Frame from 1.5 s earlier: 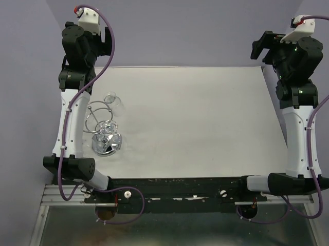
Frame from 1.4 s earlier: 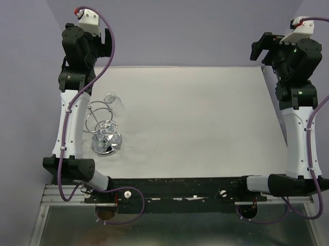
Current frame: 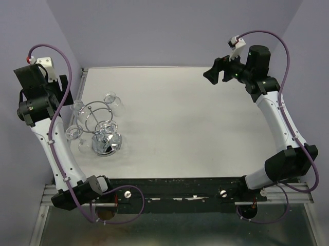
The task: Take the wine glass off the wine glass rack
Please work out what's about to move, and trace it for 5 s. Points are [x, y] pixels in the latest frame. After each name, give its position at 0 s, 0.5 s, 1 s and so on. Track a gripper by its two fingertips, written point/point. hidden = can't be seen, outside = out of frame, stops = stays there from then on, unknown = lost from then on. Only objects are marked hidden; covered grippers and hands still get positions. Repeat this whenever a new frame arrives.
robot's left gripper: [45, 101]/[67, 97] [52, 97]/[71, 95] [56, 99]/[76, 98] [68, 96]/[88, 97] [72, 77]/[91, 77] [73, 73]/[91, 72] [72, 72]/[90, 71] [73, 73]/[91, 72] [77, 73]/[95, 73] [78, 74]/[96, 73] [80, 74]/[98, 74]
robot's right gripper: [204, 74]/[218, 67] [202, 78]/[216, 72] [204, 81]/[219, 74] [188, 84]/[197, 72] [158, 100]/[161, 83] [137, 137]/[136, 119] [121, 138]/[122, 122] [115, 140]/[116, 128] [111, 138]/[112, 128] [110, 138]/[111, 132] [110, 136]/[110, 136]

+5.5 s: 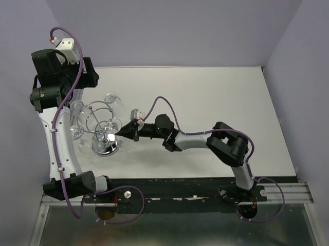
clear wine glass: [117, 133] [122, 136] [153, 111] [200, 89] [210, 96] [203, 107] [195, 110] [194, 109] [190, 108] [183, 109] [178, 110]
robot's left gripper: [80, 76]/[98, 76] [81, 76]/[99, 76] [113, 71]/[130, 79] [150, 79]/[162, 95] [180, 91]/[181, 109] [193, 103]/[190, 120] [195, 107]/[192, 123] [195, 110]/[192, 123] [193, 102]/[193, 117] [187, 105]/[188, 120] [178, 98]/[183, 112]
robot's right gripper: [115, 132]/[115, 132] [121, 133]/[121, 133] [152, 109]/[152, 109] [203, 78]/[203, 78] [212, 89]/[212, 89] [205, 103]/[205, 103] [193, 106]/[193, 106] [193, 103]/[194, 109] [192, 100]/[195, 116] [202, 79]/[208, 86] [207, 79]/[215, 81]

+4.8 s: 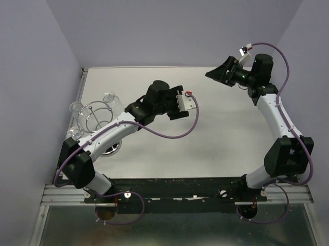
clear wine glass: [178, 109] [178, 110] [179, 111] [181, 111] [182, 111] [182, 111] [182, 111] [207, 95] [228, 83] [235, 79] [235, 79]
robot's left gripper: [182, 96]/[185, 111] [181, 101]/[186, 114] [182, 101]/[188, 113] [179, 88]/[188, 102] [145, 53]/[160, 65] [138, 62]/[154, 72] [138, 62]/[153, 72] [137, 63]/[153, 73] stops
robot's right gripper: [207, 74]/[214, 78] [208, 79]/[216, 80] [206, 81]/[215, 81] [207, 84]/[216, 81] [188, 104]/[194, 90] [178, 111]/[183, 96] [179, 111]/[184, 99] [195, 90]/[204, 82] [226, 74]/[238, 69] [232, 72]/[244, 69] [231, 72]/[246, 70]

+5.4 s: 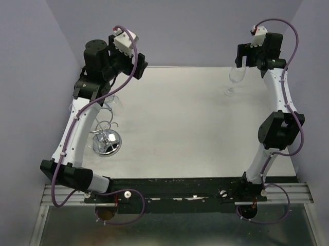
small clear wine glass: [114, 103] [114, 103] [114, 103] [114, 103] [114, 103] [113, 102] [113, 101] [113, 101] [113, 100] [116, 96] [119, 90]
robot's left gripper: [130, 51]/[147, 63] [96, 60]/[117, 66] [85, 72]/[108, 79] [73, 82]/[97, 86] [70, 90]/[94, 92] [68, 92]/[92, 94] [69, 92]/[92, 93] stops
robot's right gripper: [235, 61]/[252, 58] [186, 67]/[196, 57] [152, 97]/[151, 83] [131, 104]/[131, 91] [120, 111]/[120, 98] [116, 111]/[117, 98] [113, 113]/[113, 100] [112, 110]/[112, 99] [112, 109]/[113, 98] [115, 105]/[118, 94] [117, 99]/[122, 88]

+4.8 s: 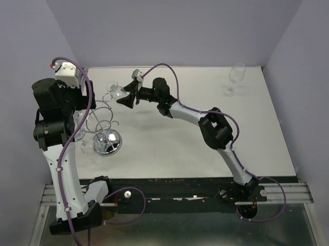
small clear wine glass: [118, 92] [119, 89] [144, 98] [168, 108] [191, 117] [198, 117] [204, 118] [209, 119] stops
robot's left gripper: [71, 92]/[94, 93] [72, 92]/[94, 93] [81, 86]/[101, 89] [122, 83]/[138, 93] [141, 81]/[154, 94] [143, 81]/[156, 94] [145, 83]/[158, 95] stops
robot's right gripper: [117, 101]/[121, 90] [119, 97]/[124, 87] [141, 89]/[147, 81] [169, 105]/[175, 95] [187, 118]/[193, 109] [201, 123]/[204, 114] [203, 122]/[208, 112] [204, 123]/[209, 113] [204, 123]/[209, 114] [199, 121]/[206, 109] [211, 106]/[224, 95]

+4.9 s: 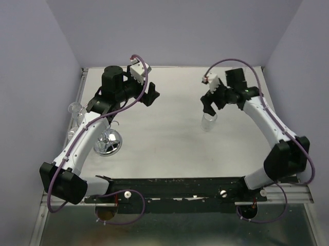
small clear wine glass: [209, 121] [209, 121] [209, 121] [209, 121] [209, 120] [222, 101] [233, 98] [237, 98] stops
robot's right gripper: [204, 111]/[214, 98] [206, 114]/[217, 103] [204, 119]/[214, 108] [206, 122]/[214, 112] [206, 121]/[213, 112] [219, 100]/[229, 94] [230, 96]/[241, 93] [233, 96]/[245, 94] [235, 95]/[247, 94] [234, 94]/[248, 93] [238, 91]/[255, 89]

